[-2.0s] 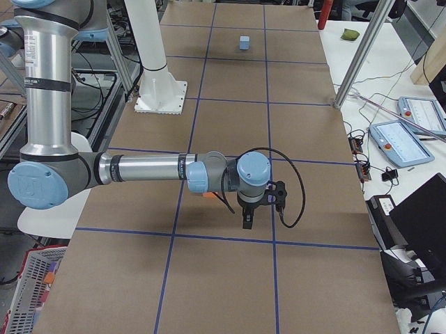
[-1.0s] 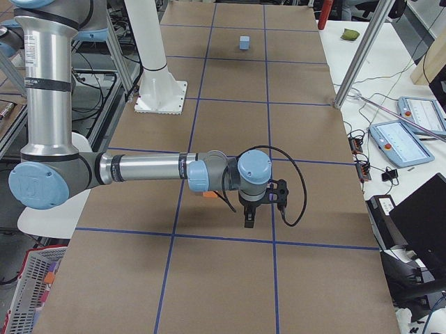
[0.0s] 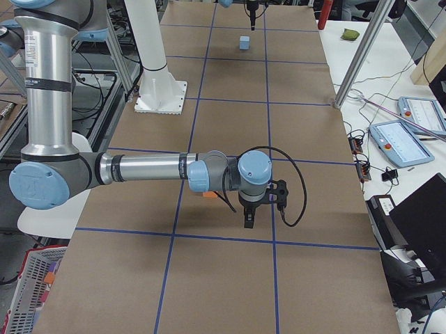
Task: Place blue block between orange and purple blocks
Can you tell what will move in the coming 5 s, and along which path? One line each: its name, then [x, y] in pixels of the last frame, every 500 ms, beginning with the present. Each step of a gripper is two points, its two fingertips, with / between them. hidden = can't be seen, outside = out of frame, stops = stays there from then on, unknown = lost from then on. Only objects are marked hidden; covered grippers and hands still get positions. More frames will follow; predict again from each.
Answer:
light blue block: [245, 42] [245, 42] [245, 42] [245, 42] [245, 42] [249, 41] [252, 40] hidden hidden hidden [245, 97]
robot's left gripper: [251, 25]/[251, 32] [246, 31]/[246, 38] [243, 36]/[243, 44] [242, 40]/[241, 47] [242, 43]/[242, 48] [244, 38]/[243, 42] [252, 43]/[252, 47] [254, 61]/[254, 66] [248, 82]/[248, 87] [245, 93]/[244, 99] [245, 91]/[245, 100]
robot's right gripper: [250, 198]/[249, 222] [250, 198]/[249, 222] [249, 198]/[248, 222] [249, 198]/[248, 222] [250, 194]/[249, 218] [255, 188]/[255, 211] [262, 174]/[262, 197] [272, 133]/[270, 154] [273, 98]/[270, 117] [271, 79]/[268, 97] [267, 70]/[264, 88]

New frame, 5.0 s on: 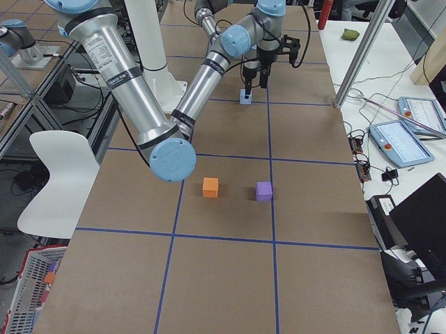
light blue block: [245, 97] [245, 97] [245, 97] [245, 97] [245, 97] [245, 97] [245, 97] [247, 96] [254, 95] [261, 94] [265, 100]
robot's left gripper: [245, 90]/[245, 99] [255, 69]/[257, 77] [260, 52]/[262, 59] [258, 34]/[258, 41] [257, 17]/[256, 24] [258, 13]/[256, 20] [258, 13]/[256, 20] [258, 13]/[256, 20] [257, 12]/[255, 19] [256, 1]/[253, 8] outside
robot's right gripper: [267, 69]/[264, 87] [260, 58]/[257, 75] [256, 55]/[254, 69] [254, 65]/[252, 76] [252, 78]/[251, 88] [249, 86]/[250, 96] [248, 91]/[249, 101] [245, 93]/[245, 102] [245, 83]/[243, 89] [252, 73]/[252, 81] [267, 97]/[268, 106]

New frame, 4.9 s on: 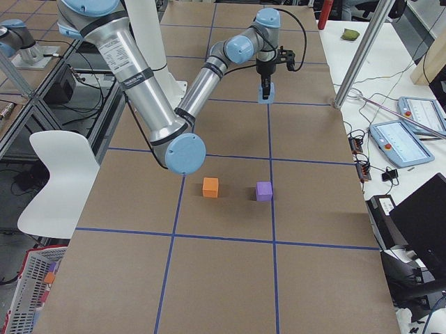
light blue block: [266, 93] [260, 124] [253, 154] [248, 177] [244, 180] [240, 184] [240, 185] [241, 186] [240, 188] stops
robot's right gripper: [264, 91]/[265, 99] [266, 125]/[268, 135] [252, 159]/[254, 170] [245, 172]/[246, 183] [240, 177]/[241, 187] [237, 180]/[238, 190] [240, 180]/[240, 190] [242, 181]/[241, 191] [240, 182]/[239, 192] [238, 179]/[237, 195] [243, 166]/[243, 184]

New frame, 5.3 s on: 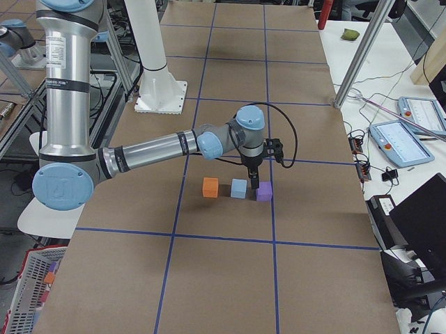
robot's right gripper: [251, 169]/[254, 188] [249, 183]/[252, 204] [245, 208]/[246, 231] [249, 215]/[250, 240] [245, 201]/[244, 225] [243, 202]/[242, 226] [242, 204]/[238, 228] stops

